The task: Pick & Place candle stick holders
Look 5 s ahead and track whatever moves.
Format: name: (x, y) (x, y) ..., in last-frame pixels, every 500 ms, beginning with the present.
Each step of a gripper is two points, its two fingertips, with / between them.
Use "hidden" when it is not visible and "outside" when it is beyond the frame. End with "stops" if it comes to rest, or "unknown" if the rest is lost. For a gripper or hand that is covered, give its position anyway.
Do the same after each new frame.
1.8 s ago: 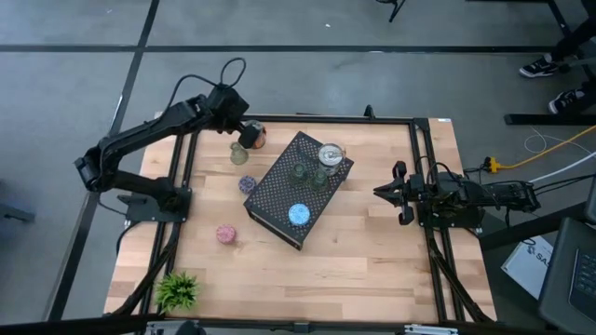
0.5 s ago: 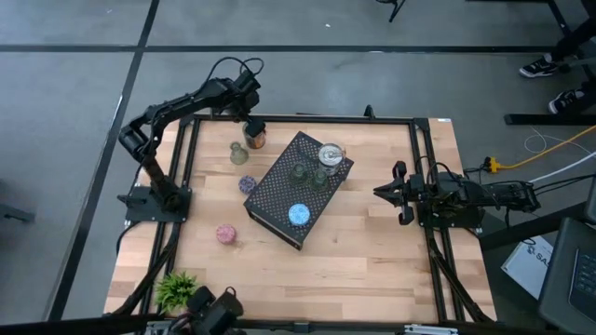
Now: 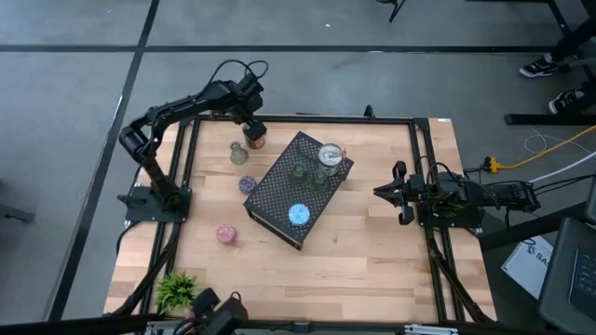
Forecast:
orange drink can: (254, 135) (254, 135) (254, 135) (254, 135) (254, 135) (254, 135) (254, 135) (253, 133) (262, 127) (281, 124) (297, 132)
robot's left gripper: (245, 115)/(258, 131) (247, 120)/(259, 136) (248, 121)/(260, 137) (248, 122)/(260, 138) (250, 120)/(262, 136) (250, 124)/(262, 140) (250, 126)/(261, 140) (247, 124)/(258, 138) (257, 116)/(268, 131) (275, 110)/(284, 128) (293, 116)/(296, 137)

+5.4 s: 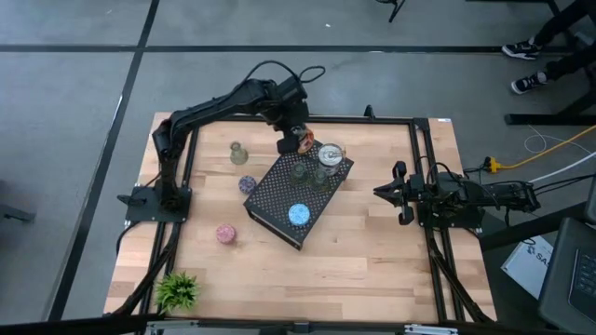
robot's left gripper: (297, 124)/(299, 144) (301, 127)/(302, 147) (301, 127)/(303, 147) (301, 126)/(303, 148) (298, 118)/(301, 140) (283, 109)/(287, 124) (283, 114)/(285, 119) (285, 121)/(285, 121) (286, 129)/(286, 129) (291, 134)/(291, 134) (296, 137)/(296, 137)

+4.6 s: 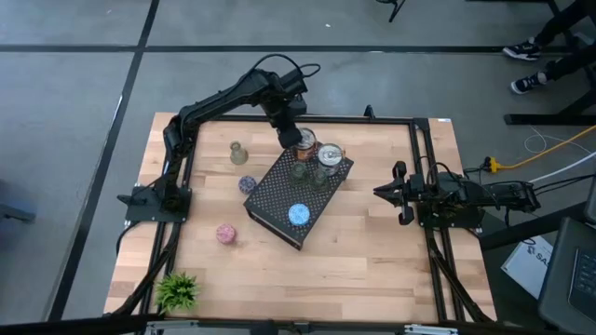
robot's left gripper: (292, 135)/(292, 135) (296, 137)/(296, 137) (295, 137)/(295, 137) (296, 136)/(296, 136) (286, 128)/(286, 128) (284, 152)/(284, 152) (288, 165)/(288, 165) (285, 173)/(285, 173) (293, 175)/(293, 175) (295, 174)/(295, 174) (295, 169)/(295, 169)

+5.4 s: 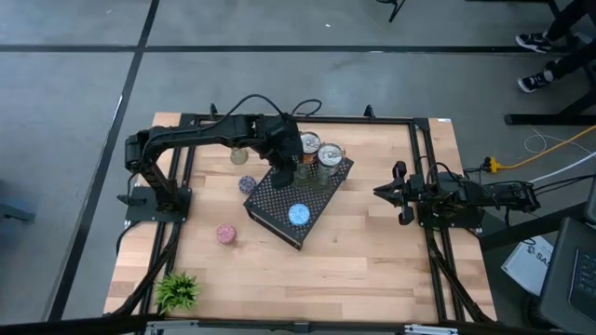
robot's left gripper: (299, 170)/(299, 170) (289, 167)/(289, 167) (267, 143)/(267, 143) (249, 143)/(251, 146) (237, 132)/(247, 142) (233, 130)/(246, 143) (230, 138)/(242, 151) (232, 140)/(243, 153) stops

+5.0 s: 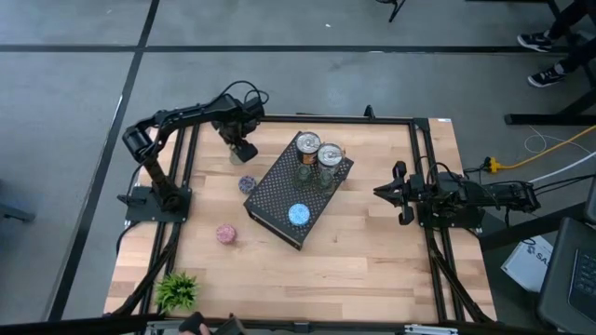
green glass candlestick holder: (237, 154) (232, 157) (240, 152) (249, 146) (260, 153) (271, 162) (280, 166) (284, 166) stops
robot's left gripper: (234, 144)/(240, 151) (229, 148)/(235, 155) (235, 138)/(240, 145) (250, 134)/(254, 142) (260, 134)/(264, 144) (269, 146)/(272, 157) (274, 153)/(276, 164) (279, 155)/(280, 166) (283, 153)/(284, 164) stops

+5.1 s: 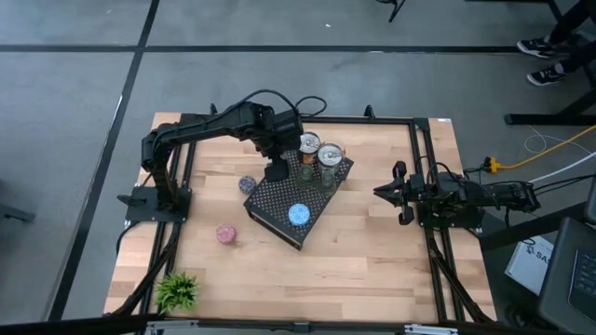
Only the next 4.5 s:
robot's left gripper: (284, 151)/(285, 167) (276, 146)/(278, 163) (267, 150)/(268, 159) (272, 159)/(272, 159) (279, 158)/(279, 158) (278, 157)/(278, 157) (265, 151)/(265, 151) (261, 151)/(261, 151) (245, 164)/(245, 165) (243, 167)/(242, 174)

